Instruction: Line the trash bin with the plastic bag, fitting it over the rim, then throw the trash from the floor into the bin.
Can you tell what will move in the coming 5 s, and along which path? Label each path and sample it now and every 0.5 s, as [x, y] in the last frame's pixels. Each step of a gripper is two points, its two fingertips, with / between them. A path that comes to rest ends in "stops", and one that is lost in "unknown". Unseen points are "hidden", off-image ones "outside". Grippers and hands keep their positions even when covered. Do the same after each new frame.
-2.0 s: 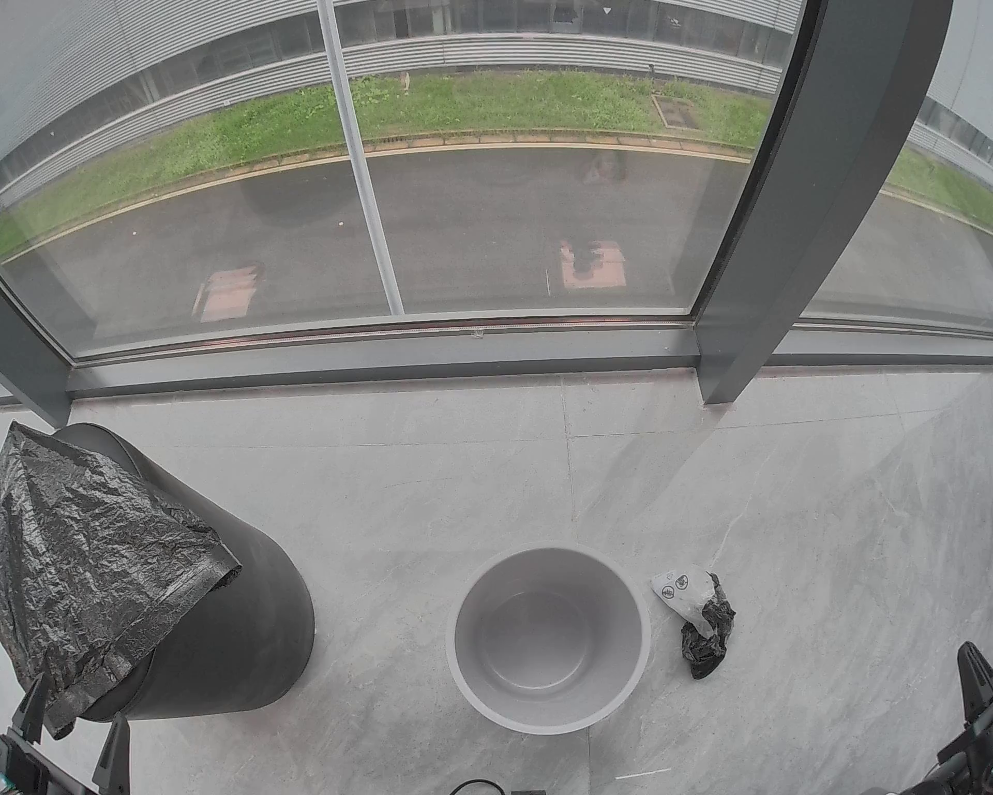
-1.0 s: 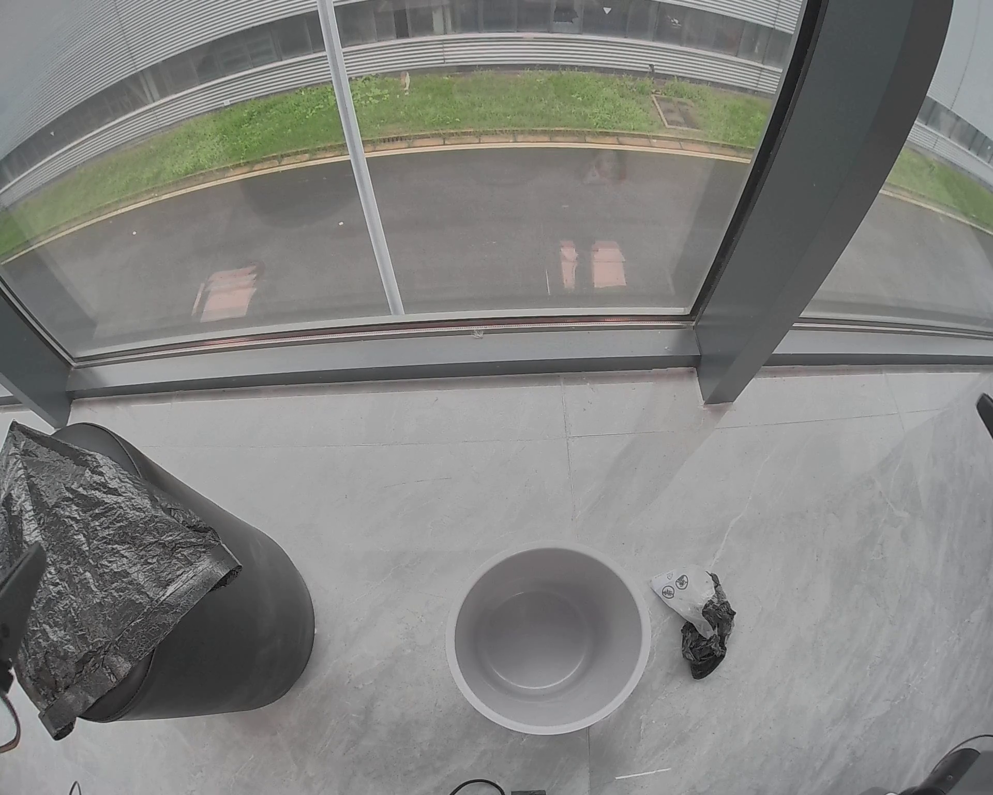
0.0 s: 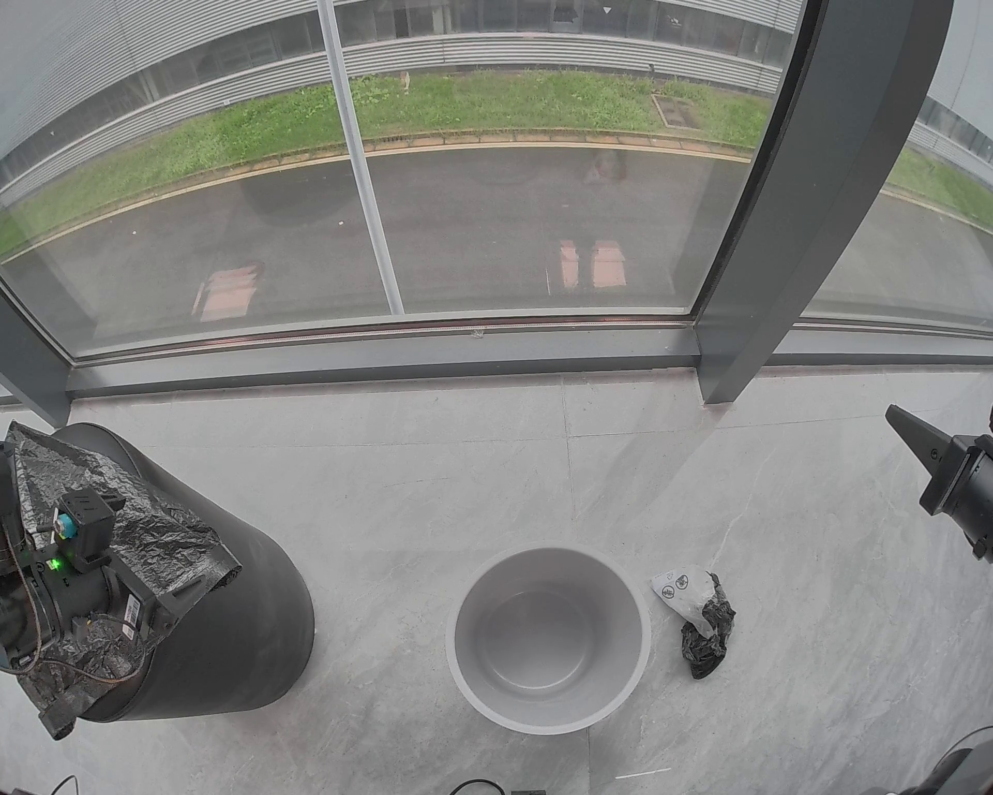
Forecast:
robot's left gripper: [131, 507]/[205, 580] [150, 504]/[227, 565] [154, 502]/[225, 571] [140, 513]/[208, 594] [133, 515]/[195, 607] [150, 531]/[214, 627] [179, 539]/[235, 633] [190, 491]/[250, 578] [199, 504]/[253, 589] [184, 491]/[240, 575] [169, 494]/[226, 575]
robot's right gripper: [892, 411]/[894, 411] [885, 418]/[887, 418] [883, 420]/[884, 420] [884, 419]/[885, 420] [881, 423]/[883, 423] [872, 431]/[874, 432] [864, 435]/[866, 435] stops

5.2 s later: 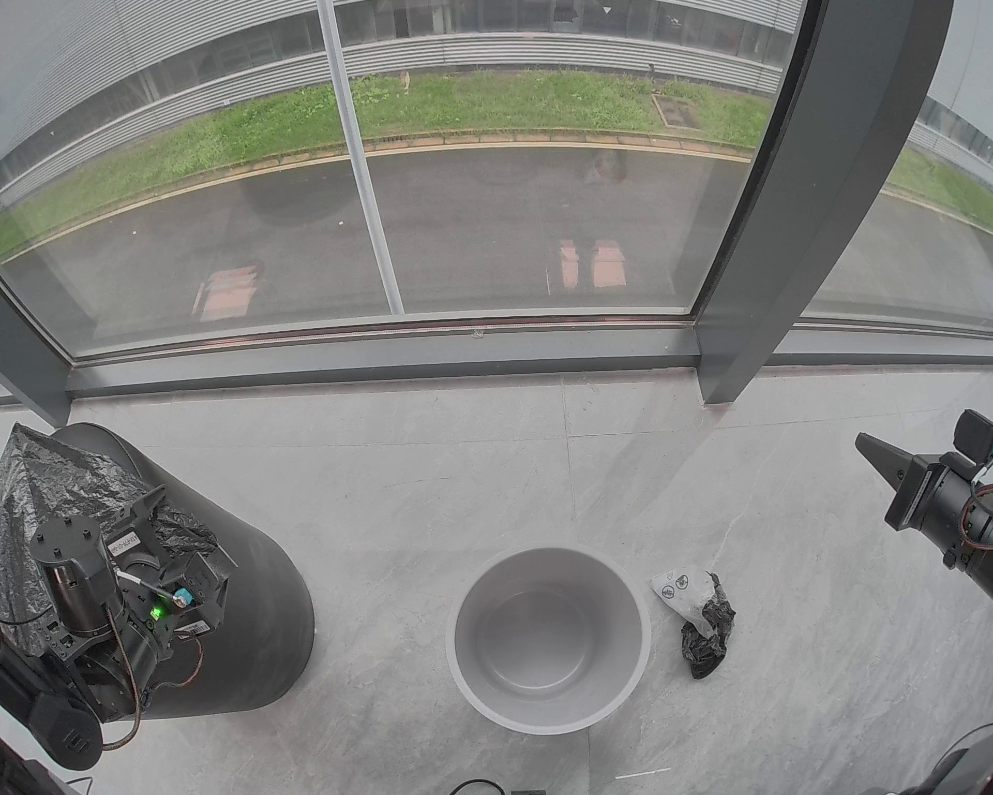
black plastic bag: [99, 567] [95, 566] [93, 563] [126, 533] [251, 421] [375, 323] [383, 331] [392, 344] [400, 357] [406, 367] [409, 369]
robot's left gripper: [171, 496]/[225, 573] [198, 533]/[201, 536] [192, 468]/[196, 470] [190, 382]/[193, 379] [308, 213]/[309, 207] [380, 177]/[382, 170] [406, 188]/[408, 180] [431, 196]/[433, 188] [414, 209]/[416, 200] [411, 217]/[413, 208] [410, 217]/[411, 208]
robot's right gripper: [861, 439]/[863, 439] [862, 438]/[864, 438] [867, 433]/[869, 433] [875, 423]/[877, 424] [829, 427]/[832, 427] [665, 476]/[669, 474] [535, 548]/[611, 507] [477, 550]/[576, 497] [470, 516]/[566, 467] [468, 529]/[561, 480] [510, 518]/[517, 514]

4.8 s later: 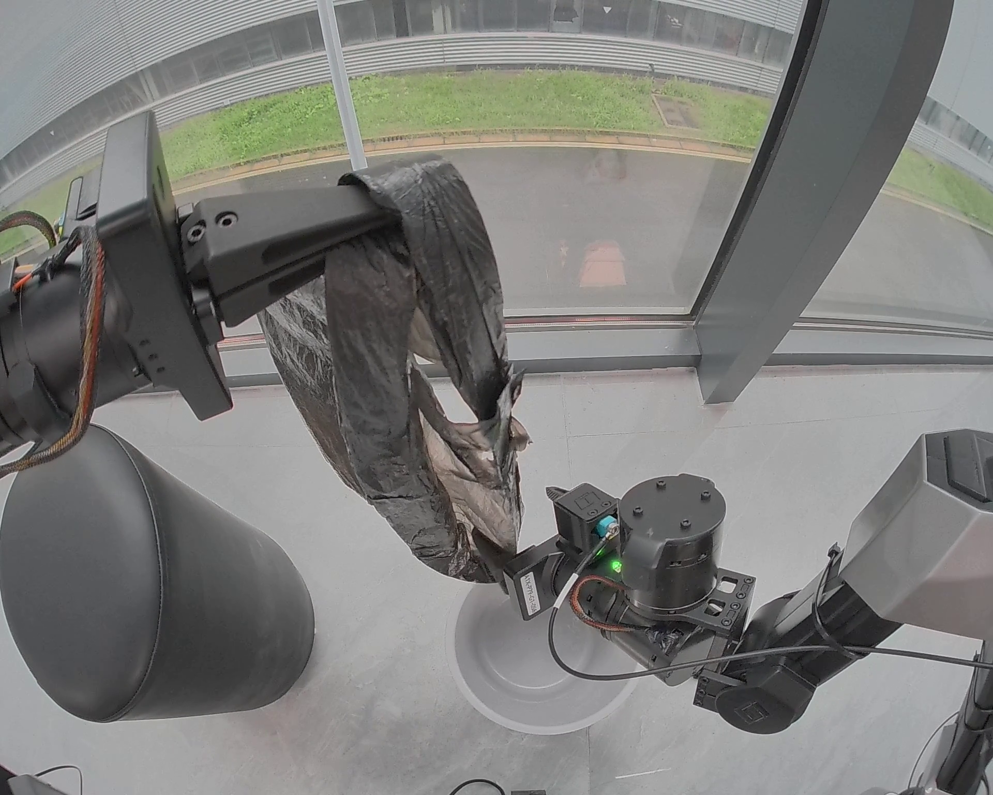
black plastic bag: [403, 365] [417, 376] [455, 511] [511, 590] [568, 669] [583, 677] [577, 667] [565, 652] [553, 637] [562, 638] [619, 651]
robot's left gripper: [411, 218]/[412, 208] [402, 228]/[404, 219] [362, 355]/[362, 349] [366, 530]/[364, 529] [470, 673]/[468, 676] [537, 710]/[538, 712] [560, 692]/[560, 693] [564, 670]/[565, 670] [545, 645]/[546, 645] [551, 643]/[552, 643] [595, 670]/[597, 670]
robot's right gripper: [482, 529]/[545, 496] [517, 530]/[521, 528] [539, 613]/[542, 610] [564, 660]/[565, 656] [601, 743]/[602, 739] [609, 740]/[610, 737] [559, 699]/[560, 697] [563, 685]/[564, 684] [574, 668]/[576, 667] [596, 669]/[597, 668] [659, 697]/[660, 696]

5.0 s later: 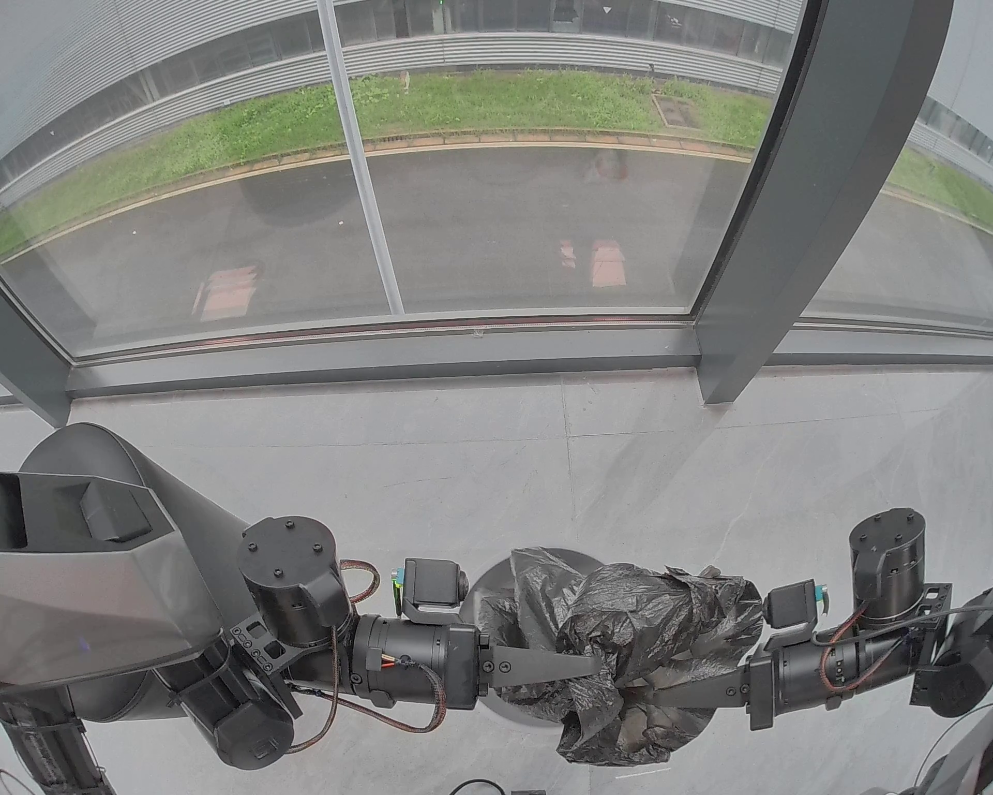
black plastic bag: [619, 651] [669, 652] [635, 646] [601, 640] [573, 634] [556, 627] [567, 627] [574, 635] [577, 647] [583, 652] [577, 661]
robot's left gripper: [595, 670]/[597, 670] [612, 684]/[613, 685] [602, 685]/[603, 686] [583, 678]/[585, 678] [556, 645]/[557, 645] [535, 624]/[537, 623] [523, 616]/[524, 615] [525, 630]/[526, 628] [514, 643]/[516, 641] [514, 643]/[517, 641] [503, 655]/[506, 652]
robot's right gripper: [659, 697]/[660, 696] [686, 661]/[688, 660] [631, 666]/[632, 666] [605, 693]/[607, 692] [556, 670]/[558, 670] [549, 641]/[551, 641] [570, 652]/[572, 651] [598, 674]/[600, 674] [610, 690]/[613, 690] [620, 709]/[622, 709] [614, 721]/[617, 721]

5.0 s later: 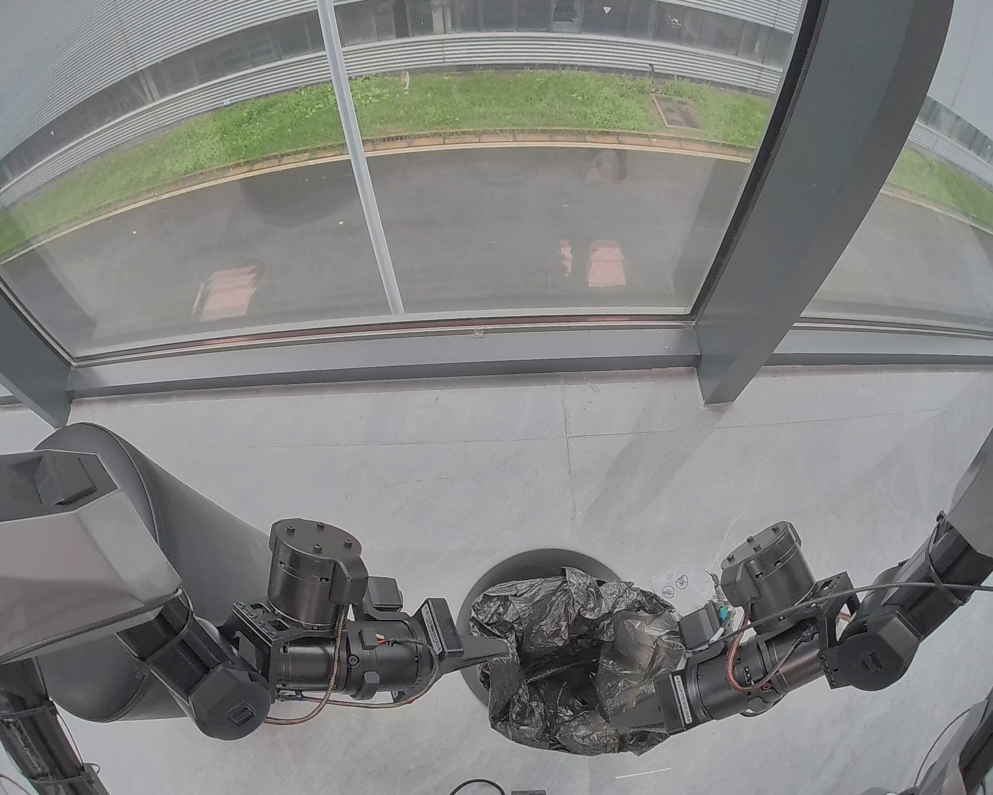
black plastic bag: [577, 661] [571, 663] [563, 662] [563, 657] [563, 650] [559, 637] [556, 633] [545, 635] [532, 638] [523, 638] [520, 638]
grey round trash bin: [548, 640] [548, 640] [548, 640] [548, 640] [548, 640] [548, 640] [545, 640] [530, 642] [516, 644] stops
robot's left gripper: [503, 655]/[506, 652] [488, 656]/[491, 654] [465, 660]/[468, 659] [459, 651]/[462, 650] [456, 641]/[459, 640] [448, 635]/[451, 634] [448, 634]/[451, 633] [446, 634]/[448, 633] [439, 636]/[442, 635] [414, 657]/[417, 656] [395, 655]/[398, 654]
robot's right gripper: [614, 721]/[617, 721] [620, 696]/[623, 696] [628, 665]/[631, 664] [643, 640]/[645, 640] [658, 622]/[661, 622] [656, 601]/[659, 601] [645, 597]/[648, 596] [613, 597]/[681, 584] [603, 577]/[674, 564] stops

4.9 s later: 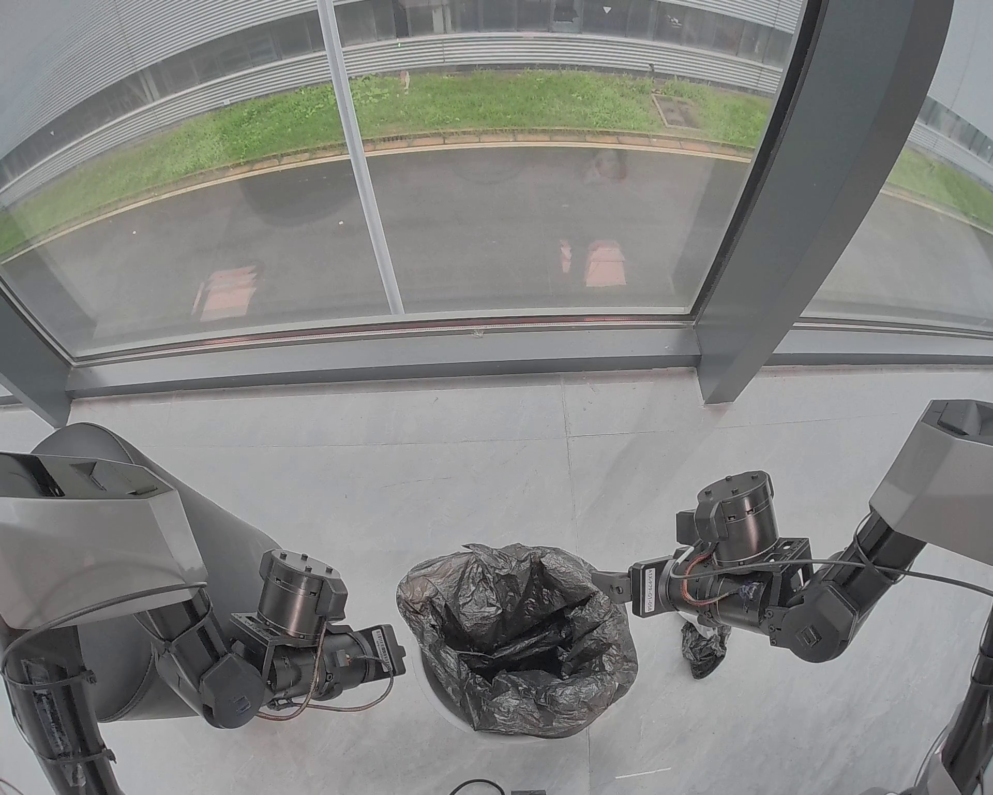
robot's left gripper: [400, 656]/[404, 655] [389, 645]/[392, 644] [466, 652]/[470, 652] [439, 657]/[521, 667] [401, 669]/[486, 691] [376, 656]/[461, 681] [355, 646]/[438, 673] [339, 651]/[421, 679] [339, 653]/[420, 681] [334, 648]/[415, 671] [352, 623]/[440, 647]
robot's right gripper: [597, 575]/[668, 561] [607, 583]/[677, 568] [613, 587]/[682, 572] stops

